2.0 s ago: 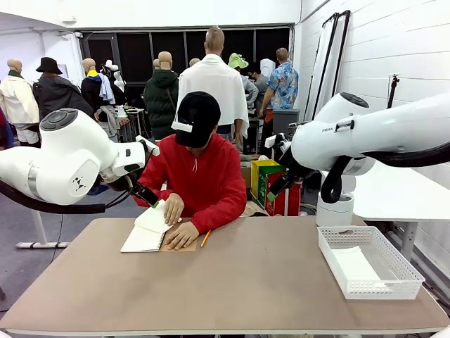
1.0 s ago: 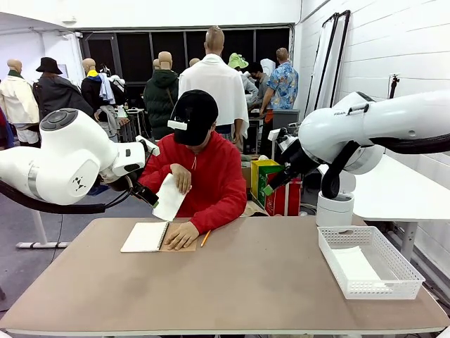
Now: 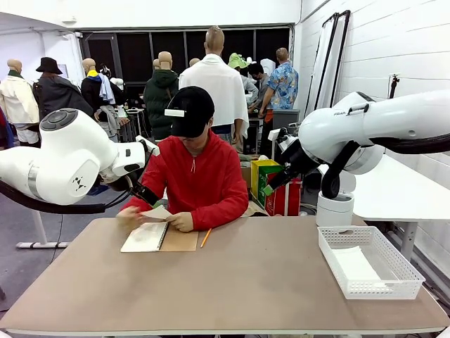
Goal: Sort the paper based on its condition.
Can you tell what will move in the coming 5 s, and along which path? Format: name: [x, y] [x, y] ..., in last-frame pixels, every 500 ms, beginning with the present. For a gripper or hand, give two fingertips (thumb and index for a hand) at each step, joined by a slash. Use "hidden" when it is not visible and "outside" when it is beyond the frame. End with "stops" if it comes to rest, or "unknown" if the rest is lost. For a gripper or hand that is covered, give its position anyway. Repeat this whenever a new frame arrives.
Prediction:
white paper sheet: [156, 213] [155, 215] [156, 214] [160, 212] [163, 208] [179, 202] [214, 199] [234, 202] [231, 204] stops
right gripper: [264, 192]/[268, 193] [264, 192]/[268, 193] [264, 192]/[268, 193] [264, 192]/[268, 193] [264, 192]/[268, 193] [264, 192]/[268, 193] [264, 192]/[268, 193] [264, 192]/[268, 193] [264, 191]/[268, 193] [263, 176]/[280, 189] [264, 175]/[283, 191]
hand on the left: [141, 215]/[142, 223] [127, 233]/[129, 238] [133, 223]/[138, 233] [149, 206]/[155, 223] [157, 209]/[156, 219] [157, 210]/[157, 220] [151, 214]/[156, 226] [152, 217]/[156, 227] [153, 217]/[157, 226] [157, 226]/[156, 234] [157, 230]/[156, 238]
hand on the right: [166, 219]/[169, 223] [165, 222]/[169, 226] [166, 222]/[170, 225] [169, 218]/[172, 223] [176, 215]/[178, 219] [190, 210]/[191, 214] [214, 205]/[212, 211] [227, 207]/[225, 212] [226, 208]/[224, 213] stops

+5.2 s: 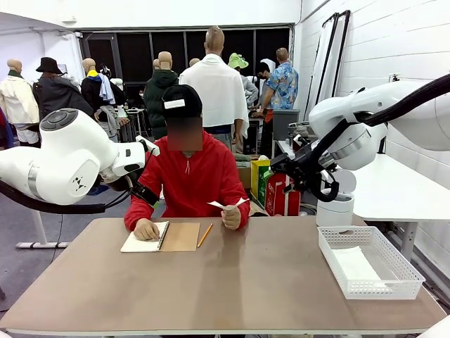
white paper sheet: [229, 205] [230, 204] [230, 204] [230, 204] [231, 204] [231, 204] [231, 204] [232, 204] [232, 203] [233, 204] [261, 205]
right gripper: [264, 175]/[283, 192] [260, 174]/[276, 194] [257, 174]/[270, 196] [252, 179]/[265, 204] [245, 188]/[259, 212] [242, 190]/[253, 215] [238, 195]/[247, 215] [239, 200]/[244, 210] [241, 201]/[243, 206] [242, 201]/[243, 203] [269, 198]/[270, 200]
hand on the right: [224, 209]/[221, 214] [224, 209]/[222, 214] [224, 209]/[222, 214] [224, 209]/[222, 214] [224, 208]/[222, 213] [225, 208]/[222, 213] [225, 208]/[223, 213] [225, 208]/[223, 213] [225, 208]/[223, 213] [229, 205]/[224, 213] [224, 200]/[221, 214]

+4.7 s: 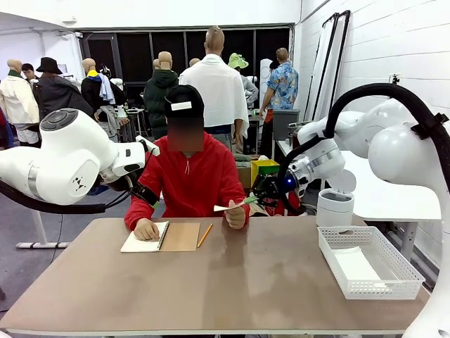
white paper sheet: [234, 206] [279, 204] [304, 205] [307, 205] [325, 215] [344, 229] [349, 239] [348, 246] [347, 250] [348, 254] [349, 257]
orange pencil: [205, 235] [205, 235] [205, 235] [205, 236] [194, 228] [183, 220] [181, 217] [181, 218] [180, 222] [180, 224] [181, 228]
right gripper: [243, 201]/[244, 203] [286, 196]/[288, 198] [309, 198]/[311, 201] [311, 200]/[313, 202] [329, 208]/[332, 211] [349, 221]/[352, 223] [353, 231]/[356, 233] [351, 240]/[354, 242] [352, 248]/[355, 249] [354, 251]/[362, 252] [350, 251]/[370, 254]
hand on the left: [157, 230]/[156, 238] [157, 230]/[156, 238] [157, 230]/[156, 238] [158, 230]/[157, 238] [170, 219]/[166, 229] [180, 213]/[174, 222] [178, 217]/[173, 223] [175, 219]/[170, 224] [174, 221]/[169, 226] [175, 224]/[170, 228] [175, 225]/[170, 229]
hand on the right: [231, 201]/[226, 212] [219, 199]/[218, 216] [202, 210]/[201, 221] [202, 228]/[204, 235] [194, 222]/[194, 230] [185, 214]/[183, 222] [181, 214]/[180, 220] [183, 217]/[181, 222] [188, 218]/[185, 224] stops

